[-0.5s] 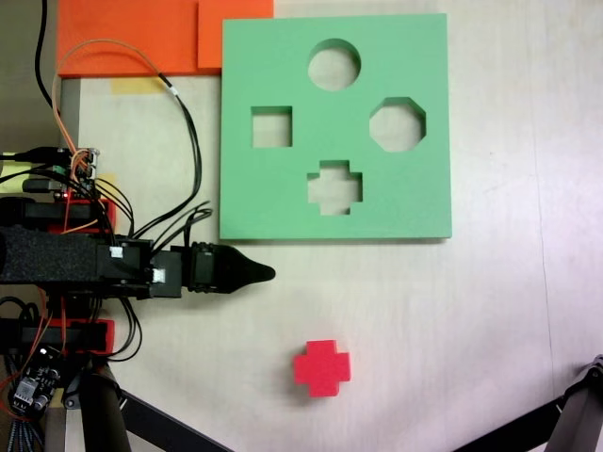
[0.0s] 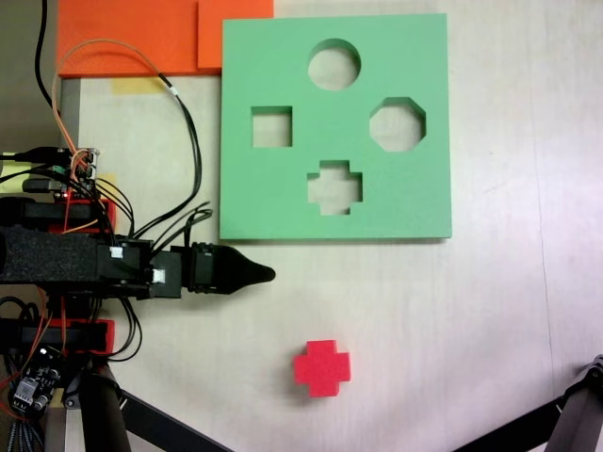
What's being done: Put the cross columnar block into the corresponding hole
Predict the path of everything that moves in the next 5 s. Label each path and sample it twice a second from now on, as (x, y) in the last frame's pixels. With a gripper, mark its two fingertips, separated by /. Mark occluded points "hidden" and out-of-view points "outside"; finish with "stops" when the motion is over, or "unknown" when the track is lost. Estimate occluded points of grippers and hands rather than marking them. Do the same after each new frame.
red cross-shaped block: (322, 368) (322, 368) (322, 368) (322, 368) (322, 368) (323, 368) (326, 350) (330, 270) (334, 189) (333, 179) (333, 179)
gripper: (274, 274)/(253, 273) (278, 357)/(285, 324) (260, 369)/(266, 337) (293, 415)/(292, 350) (321, 408)/(316, 346) (326, 414)/(322, 353) (316, 385)/(313, 334) (297, 246)/(293, 195) (328, 220)/(321, 171) (329, 206)/(323, 157) (329, 207)/(324, 159)

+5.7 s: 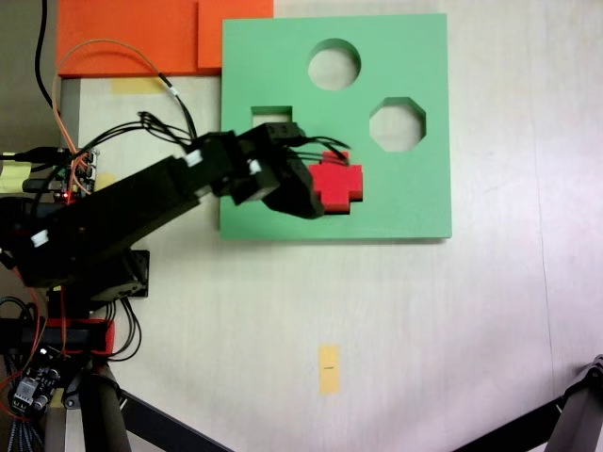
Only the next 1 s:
gripper: (327, 217)/(302, 162) (304, 268)/(283, 270) (274, 263)/(252, 272)

